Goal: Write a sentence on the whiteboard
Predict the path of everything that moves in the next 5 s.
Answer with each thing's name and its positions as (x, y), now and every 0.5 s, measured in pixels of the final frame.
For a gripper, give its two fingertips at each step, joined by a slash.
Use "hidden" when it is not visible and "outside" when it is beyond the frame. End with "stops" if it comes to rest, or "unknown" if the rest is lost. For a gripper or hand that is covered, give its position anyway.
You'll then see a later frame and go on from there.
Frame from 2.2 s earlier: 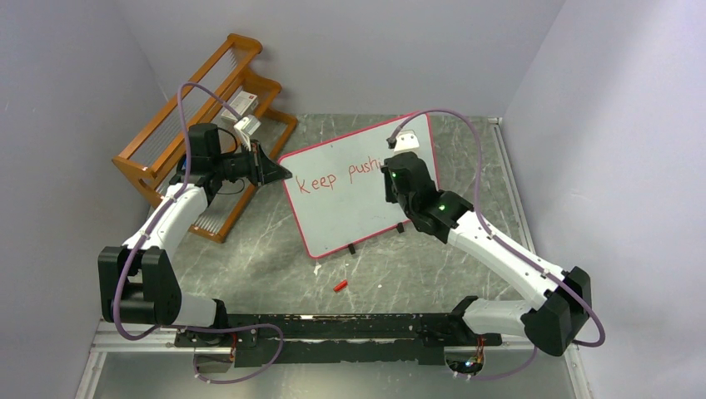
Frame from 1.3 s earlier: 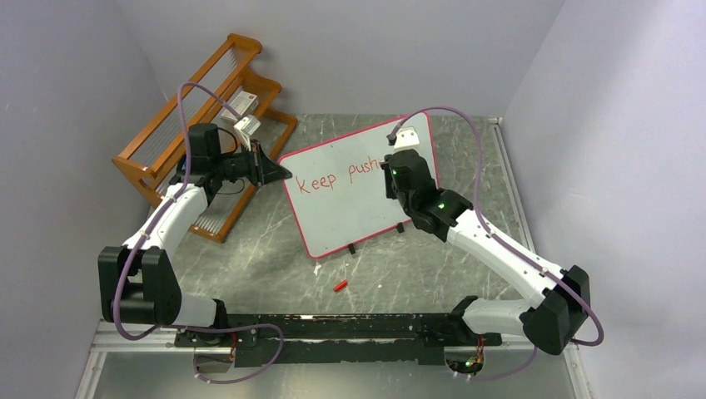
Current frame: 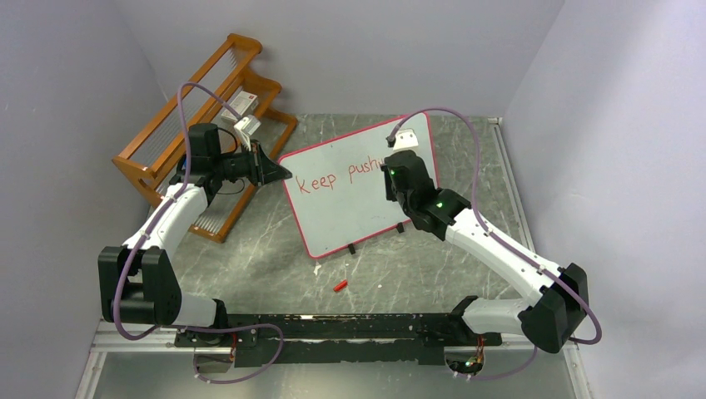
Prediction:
white marker with red tip: (386, 169) (386, 169) (387, 170) (387, 168) (387, 164) (389, 163) (390, 165) (392, 168) (399, 166) stops

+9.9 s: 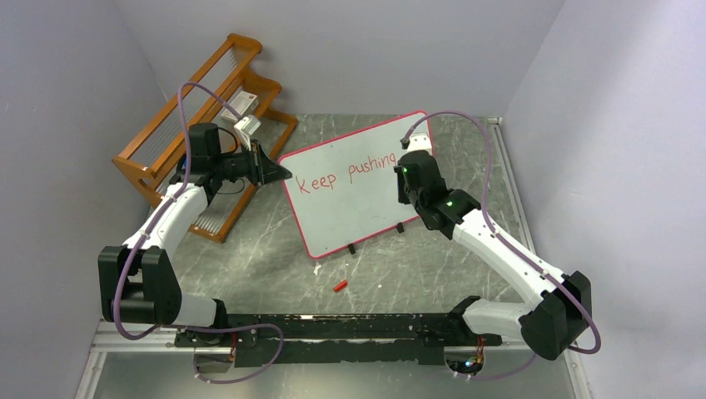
white marker with red tip: (399, 170) (398, 171) (396, 175) (391, 188) (377, 202) hidden hidden hidden hidden hidden hidden
robot's right gripper: (402, 184)/(405, 183) (400, 185)/(403, 185) (401, 180)/(403, 179) (397, 188)/(400, 187) (363, 217)/(366, 216) (345, 225)/(348, 223) (342, 219)/(345, 218) stops

